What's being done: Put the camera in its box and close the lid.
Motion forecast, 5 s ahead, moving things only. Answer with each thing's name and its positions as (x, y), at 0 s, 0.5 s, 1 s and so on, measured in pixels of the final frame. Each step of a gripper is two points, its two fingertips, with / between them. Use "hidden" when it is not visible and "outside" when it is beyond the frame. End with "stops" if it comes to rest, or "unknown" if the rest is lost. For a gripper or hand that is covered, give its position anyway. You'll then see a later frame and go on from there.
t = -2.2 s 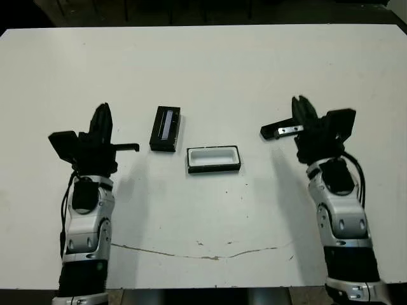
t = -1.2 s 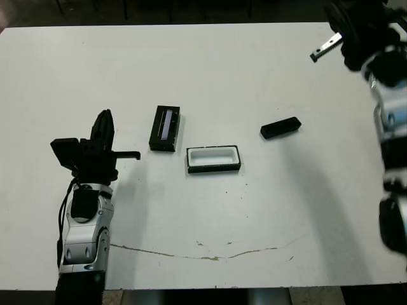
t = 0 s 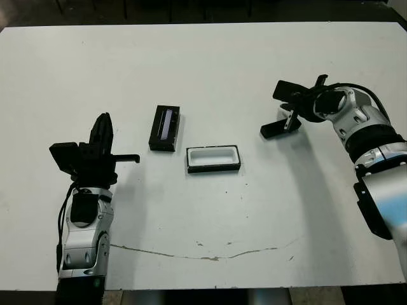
slim black camera: (281, 128) (280, 130) (279, 132) (276, 139) (272, 141) stops
right gripper: (280, 106)/(284, 100) (283, 114)/(286, 108) (286, 123)/(288, 117) (284, 137)/(286, 132) (287, 143)/(288, 137) (302, 128)/(304, 123) (297, 121)/(304, 116) (275, 147)/(292, 133) (263, 156)/(296, 132) (259, 157)/(297, 132) (255, 157)/(287, 138)

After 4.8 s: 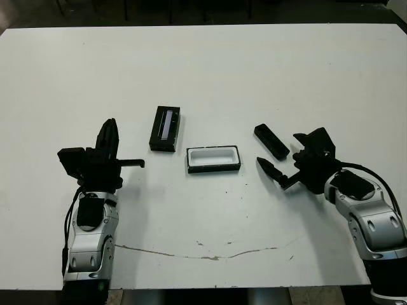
slim black camera: (272, 141) (272, 141) (269, 143) (274, 131) (275, 92) (246, 98) (228, 126) (223, 142) (221, 153) (219, 155) (212, 155)
left gripper: (109, 119)/(114, 118) (108, 119)/(113, 119) (107, 122)/(112, 121) (107, 122)/(111, 121) (108, 122)/(112, 121) (109, 122)/(114, 121) (109, 123)/(113, 122) (110, 123)/(114, 123) (111, 124)/(116, 123) (111, 125)/(116, 124) (114, 130)/(119, 130)
right gripper: (257, 158)/(293, 135) (252, 155)/(278, 142) (262, 154)/(278, 147) (267, 144)/(284, 136) (271, 109)/(287, 96) (252, 113)/(258, 94) (240, 137)/(238, 118) (237, 152)/(233, 132) (235, 161)/(231, 142) (234, 163)/(229, 145) (226, 163)/(221, 144)

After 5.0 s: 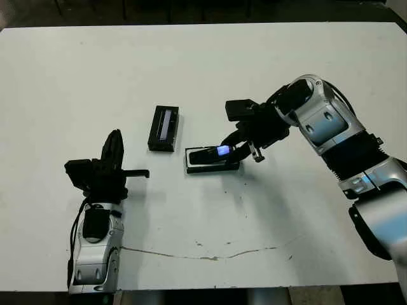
left gripper: (114, 130)/(119, 130) (113, 130)/(118, 129) (113, 129)/(117, 129) (113, 129)/(117, 129) (113, 129)/(117, 128) (112, 128)/(116, 128) (112, 128)/(116, 127) (111, 124)/(115, 124) (111, 119)/(120, 119) (115, 119)/(137, 121) (124, 119)/(167, 122)
right gripper: (226, 163)/(221, 144) (223, 156)/(219, 136) (226, 140)/(227, 121) (228, 125)/(235, 106) (230, 110)/(243, 91) (226, 128)/(229, 123) (225, 150)/(227, 143) (251, 132)/(255, 126) (289, 94)/(296, 91) (291, 96)/(298, 94) (290, 98)/(297, 95)

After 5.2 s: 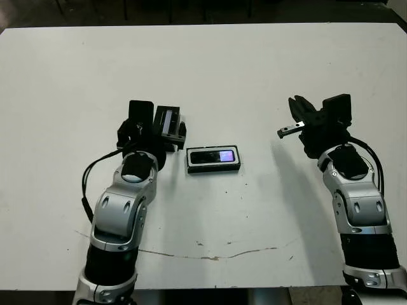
black box lid: (165, 129) (165, 129) (165, 129) (165, 129) (165, 129) (164, 118) (162, 107) (164, 106) (179, 129) (196, 139) (204, 148)
left gripper: (129, 119)/(183, 122) (134, 123)/(183, 128) (139, 128)/(184, 134) (141, 130)/(183, 134) (143, 132)/(183, 134) (146, 118)/(177, 126) (149, 104)/(170, 119) (154, 101)/(166, 122) (167, 123)/(174, 145) (183, 132)/(188, 156) (191, 140)/(196, 163)
right gripper: (289, 98)/(296, 95) (286, 100)/(293, 97) (284, 102)/(290, 99) (285, 104)/(291, 101) (286, 105)/(292, 103) (286, 106)/(292, 104) (286, 107)/(292, 105) (287, 107)/(294, 104) (290, 105)/(296, 103) (292, 107)/(297, 104) (292, 107)/(298, 104)

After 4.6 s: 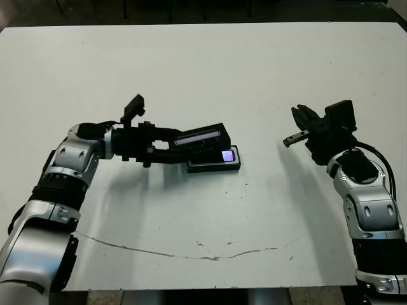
black box lid: (200, 141) (205, 149) (203, 140) (204, 137) (204, 134) (202, 142) (203, 150) (204, 152) (213, 155) (220, 158) (221, 159)
left gripper: (186, 134)/(191, 158) (193, 141)/(198, 165) (190, 133)/(195, 157) (191, 130)/(195, 154) (191, 128)/(196, 150) (190, 134)/(195, 157) (191, 142)/(196, 166) (193, 145)/(197, 170) (201, 147)/(205, 173) (208, 147)/(212, 175) (209, 146)/(212, 175)

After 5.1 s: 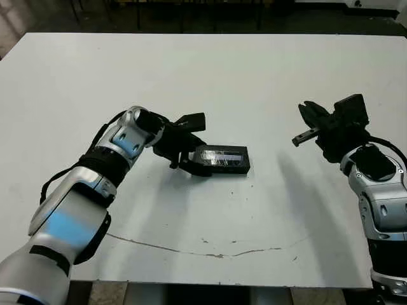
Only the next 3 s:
black box lid: (221, 159) (213, 158) stops
left gripper: (209, 146)/(212, 175) (205, 144)/(202, 184) (139, 138)/(147, 178) (109, 93)/(143, 118) (170, 95)/(184, 102) (201, 122)/(207, 122) (205, 140)/(210, 142)
right gripper: (299, 104)/(305, 101) (294, 105)/(300, 102) (291, 109)/(297, 105) (286, 112)/(293, 109) (283, 111)/(289, 108) stops

